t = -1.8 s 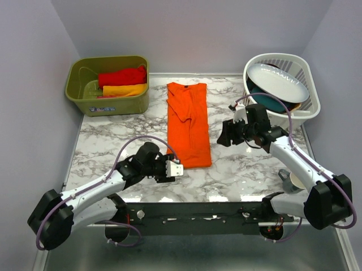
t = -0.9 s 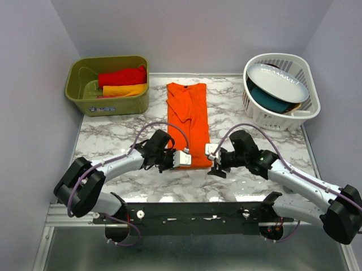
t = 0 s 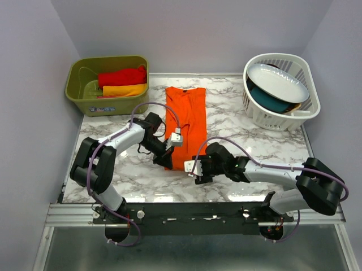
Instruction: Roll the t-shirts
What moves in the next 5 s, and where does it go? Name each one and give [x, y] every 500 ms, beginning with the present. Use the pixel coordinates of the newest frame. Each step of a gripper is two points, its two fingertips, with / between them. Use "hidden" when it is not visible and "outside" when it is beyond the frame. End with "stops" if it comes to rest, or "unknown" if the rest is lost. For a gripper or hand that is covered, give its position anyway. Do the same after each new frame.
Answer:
orange t-shirt: [186, 129] [186, 130] [186, 132] [186, 133] stops
robot's left gripper: [173, 168]/[173, 168] [165, 163]/[165, 171] [165, 162]/[166, 178] [172, 167]/[171, 179] [174, 166]/[174, 166] [171, 174]/[171, 174] [170, 168]/[170, 168] [167, 166]/[167, 167] [163, 155]/[165, 167] [174, 165]/[173, 177] [174, 170]/[174, 170]
robot's right gripper: [196, 176]/[194, 162] [195, 168]/[195, 167] [197, 169]/[197, 168] [197, 170]/[197, 169] [205, 170]/[205, 169] [206, 171]/[206, 170] [204, 167]/[203, 167] [200, 164]/[200, 163] stops

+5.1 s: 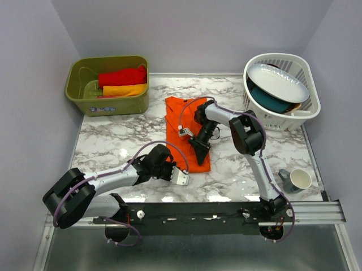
robot's left gripper: [174, 171]/[174, 171] [177, 177]/[177, 177] [178, 172]/[178, 172] [176, 168]/[176, 173] [174, 166]/[173, 179] [174, 172]/[174, 172] [172, 170]/[172, 170] [169, 166]/[169, 167] [155, 152]/[159, 160] [170, 166]/[170, 179] [178, 166]/[177, 173]
robot's right gripper: [200, 165]/[200, 163] [213, 159]/[212, 144] [202, 177]/[198, 162] [198, 170]/[198, 168] [198, 170]/[198, 169] [200, 175]/[200, 173] [201, 172]/[201, 171] [198, 168]/[197, 167] [193, 165]/[193, 165] [197, 168]/[196, 167] [198, 167]/[198, 167]

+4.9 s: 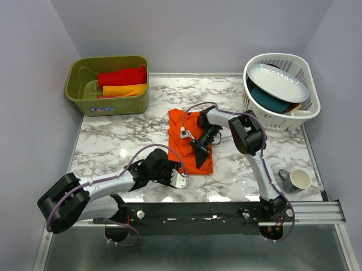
orange t-shirt: [189, 143] [189, 143] [188, 144] [188, 143] [187, 143] [189, 146] [191, 148] [191, 148] [191, 147] [190, 148] [188, 150]
robot's left gripper: [177, 166]/[176, 177] [178, 171]/[178, 171] [178, 174]/[178, 174] [179, 167]/[179, 167] [178, 166]/[178, 166] [176, 168]/[176, 168] [179, 160]/[179, 160] [173, 145]/[176, 151] [176, 163]/[176, 177] [180, 161]/[179, 173] [179, 169]/[178, 171]
robot's right gripper: [198, 168]/[198, 167] [197, 167]/[198, 167] [214, 147]/[216, 135] [205, 173]/[202, 153] [201, 175]/[197, 158] [199, 166]/[199, 165] [203, 170]/[203, 169] [205, 168]/[205, 167] [204, 167]/[204, 167] stops

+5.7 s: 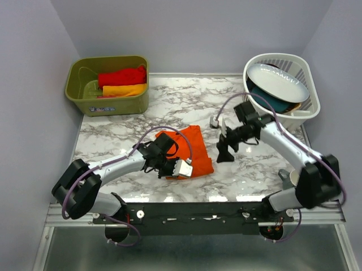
orange t-shirt: [186, 154] [185, 154] [183, 153] [186, 159] [188, 163] stops
robot's left gripper: [177, 178]/[177, 178] [180, 173]/[180, 173] [178, 170]/[178, 170] [174, 166]/[174, 166] [173, 170]/[173, 170] [162, 159]/[162, 164] [174, 173]/[172, 184] [177, 175]/[175, 186] [178, 176]/[177, 180] [175, 180]/[175, 180] [176, 175]/[176, 175]
robot's right gripper: [216, 160]/[218, 145] [205, 177]/[202, 158] [199, 170]/[197, 160] [200, 169]/[199, 167] [200, 175]/[199, 174] [200, 174]/[199, 173] [199, 174]/[200, 174] [199, 174]/[200, 174] [199, 174]/[200, 174] [211, 156]/[213, 148] [209, 175]/[206, 155]

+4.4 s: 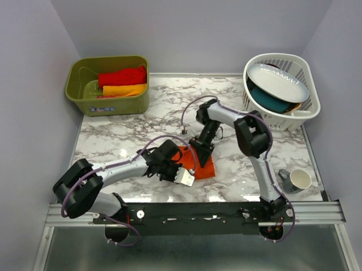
orange t-shirt: [191, 164] [189, 163] [188, 163] [186, 164] [186, 166] [187, 165] [188, 163] [190, 160] [192, 159] [196, 154] [197, 151]
robot's left gripper: [177, 179]/[177, 179] [177, 178]/[177, 178] [176, 175]/[176, 175] [175, 173]/[175, 173] [171, 172]/[171, 172] [172, 164]/[172, 164] [167, 144]/[167, 148] [180, 159]/[177, 172] [194, 160]/[191, 173] [198, 156]/[195, 168] [199, 157]/[198, 160]
robot's right gripper: [202, 167]/[205, 163] [215, 168]/[214, 148] [202, 179]/[197, 159] [200, 172]/[198, 167] [200, 172]/[199, 172] [201, 170]/[201, 170] [201, 166]/[201, 165] [202, 162]/[202, 162] [202, 161]/[202, 162] [203, 159]/[204, 159] [204, 157]/[205, 158]

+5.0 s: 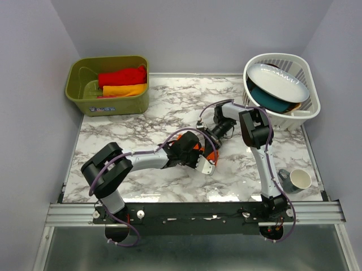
orange t-shirt: [197, 151] [195, 161] [182, 164] [184, 161] [183, 161] [182, 160] [178, 160] [175, 160] [175, 157] [176, 156] [177, 155]
robot's left gripper: [199, 157]/[198, 160] [199, 162]/[198, 165] [187, 167]/[186, 169] [190, 160]/[190, 162] [189, 159]/[189, 160] [188, 158]/[188, 159] [182, 156]/[183, 158] [163, 141]/[167, 149] [173, 157]/[173, 169] [176, 161]/[174, 174] [178, 157]/[176, 170]
robot's right gripper: [204, 158]/[205, 158] [205, 154]/[209, 156] [220, 152]/[225, 147] [221, 168]/[222, 149] [206, 173]/[204, 153] [202, 172]/[199, 153] [196, 162]/[194, 152] [195, 161]/[193, 152] stops

